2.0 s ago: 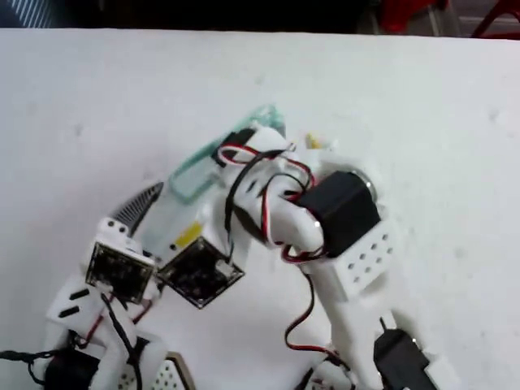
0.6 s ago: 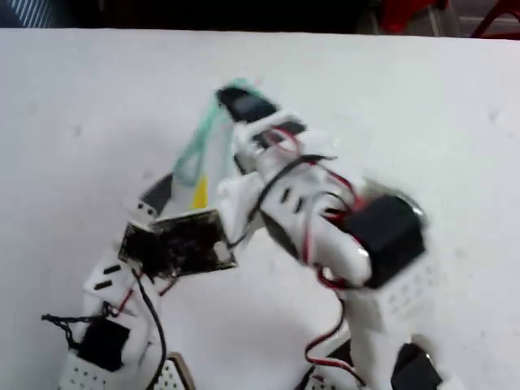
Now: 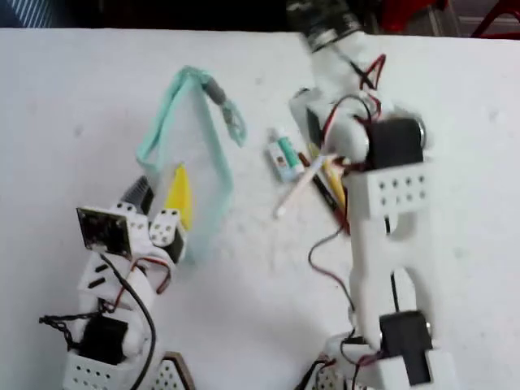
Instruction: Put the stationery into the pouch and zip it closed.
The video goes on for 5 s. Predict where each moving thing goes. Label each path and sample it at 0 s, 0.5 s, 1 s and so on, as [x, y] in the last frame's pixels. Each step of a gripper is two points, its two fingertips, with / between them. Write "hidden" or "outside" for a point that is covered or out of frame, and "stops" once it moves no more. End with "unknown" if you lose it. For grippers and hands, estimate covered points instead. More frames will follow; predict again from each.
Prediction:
translucent mesh pouch with mint trim: [188, 164] [193, 171] [193, 173] [193, 173] [193, 173] [194, 174] [195, 176] [196, 181] stops
pale pink pen: [301, 184] [301, 184] [301, 184] [301, 184] [301, 184] [302, 183] [304, 181] [313, 156] [296, 104] [214, 89] [160, 96]
left gripper: [145, 175]/[181, 163] [154, 180]/[190, 172] [154, 184]/[191, 176] [154, 184]/[191, 176] [154, 184]/[191, 176] [156, 185]/[193, 178] [158, 187]/[197, 182] [167, 192]/[205, 193] stops
right gripper: [307, 77]/[333, 65] [313, 138]/[345, 134] [313, 148]/[343, 149] [309, 155]/[337, 159] [309, 159]/[330, 163] [311, 159]/[326, 162] [312, 157]/[325, 161] [316, 130]/[328, 133] [283, 70]/[300, 66] [193, 65]/[216, 51] [135, 76]/[156, 62]

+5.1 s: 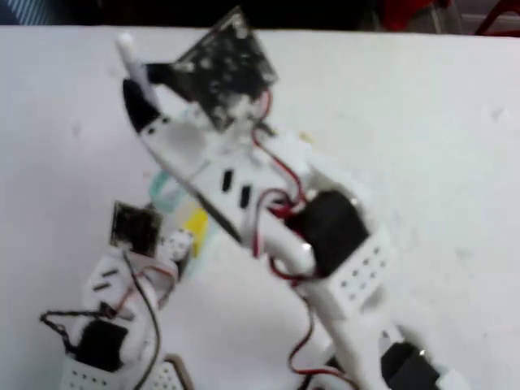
pale pink pen: [151, 97] [164, 117] [172, 130] [187, 203] stops
right gripper: [126, 79]/[146, 65] [145, 102]/[162, 92] [153, 114]/[171, 102] [156, 111]/[205, 71] [156, 111]/[198, 76] [156, 111]/[198, 76] [286, 20]/[349, 8] [324, 103]/[364, 89] [330, 157]/[358, 142] [319, 167]/[345, 154] [326, 168]/[343, 159]

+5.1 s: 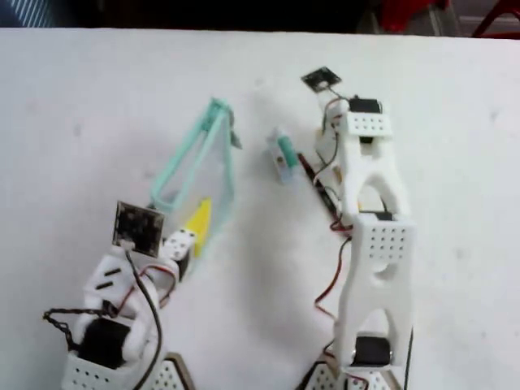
yellow pen: [340, 175] [341, 175] [341, 175] [341, 175] [340, 175] [336, 130] [320, 115] [310, 140] [287, 142] [262, 138] [237, 128]
right gripper: [328, 167]/[343, 160] [331, 167]/[342, 162] [331, 167]/[342, 162] [331, 167]/[342, 162] [330, 167]/[340, 161] [326, 121]/[337, 115] [308, 105]/[320, 97] [294, 130]/[309, 120] [271, 134]/[288, 121] [244, 133]/[265, 117] [219, 127]/[242, 109]

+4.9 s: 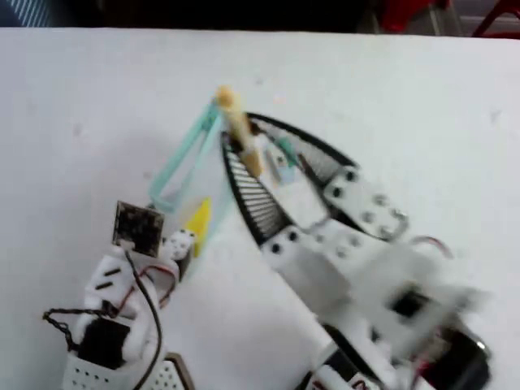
yellow pen: [241, 135] [219, 103] [196, 70] [179, 53] [186, 92] [189, 115] hidden [196, 203] stops
right gripper: [223, 132]/[246, 114] [203, 106]/[225, 91] [182, 81]/[204, 68] [167, 67]/[188, 56] [173, 101]/[193, 90] [171, 129]/[193, 109] [163, 140]/[192, 106] [183, 121]/[212, 92] [226, 128]/[259, 100] [269, 135]/[305, 109] [277, 125]/[312, 103]

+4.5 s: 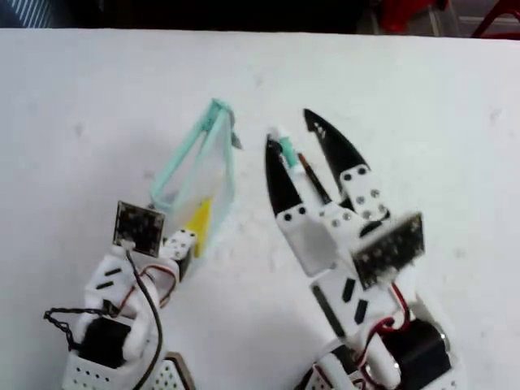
right gripper: [269, 135]/[305, 109] [277, 125]/[312, 103] [286, 115]/[319, 97] [293, 114]/[325, 100] [297, 152]/[326, 138] [310, 179]/[337, 164] [313, 187]/[338, 174] [315, 190]/[337, 179] [316, 190]/[334, 180] [318, 189]/[331, 182] [320, 187]/[330, 181]

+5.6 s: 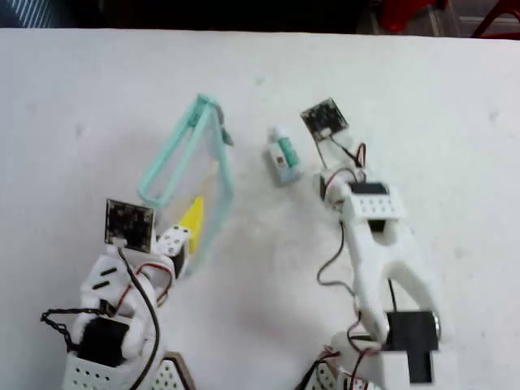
translucent mesh pouch with mint trim: [189, 180] [189, 179] [189, 179] [189, 179] [189, 179] [189, 179] [189, 179] [192, 180] [203, 183] [202, 184] [193, 183]
pale pink pen: [183, 199] [183, 199] [183, 199] [183, 199] [183, 199] [183, 199] [183, 199] [185, 201] [192, 207] [190, 208] [184, 207]
yellow pen: [191, 196] [191, 196] [191, 196] [191, 196] [191, 196] [191, 196] [191, 196] [193, 197] [201, 203] [200, 205] [193, 203]
red and black pen: [336, 184] [345, 177] [348, 170] [329, 161] [305, 151] [296, 132] [304, 123] [318, 107] [215, 87] [190, 118] [195, 131]
left gripper: [161, 192]/[201, 194] [161, 192]/[201, 194] [161, 192]/[201, 193] [161, 192]/[201, 193] [161, 192]/[201, 193] [161, 192]/[201, 193] [161, 192]/[201, 193] [164, 192]/[204, 194] [175, 194]/[216, 199] [174, 196]/[214, 202] [168, 200]/[205, 207]
right gripper: [327, 180]/[339, 174] [336, 171]/[348, 166] [338, 162]/[351, 158] [318, 151]/[329, 147] [292, 147]/[306, 137] [285, 128]/[301, 119] [296, 115]/[313, 109] [312, 99]/[328, 95] [204, 88]/[220, 78] [180, 122]/[194, 112] [184, 129]/[201, 121]

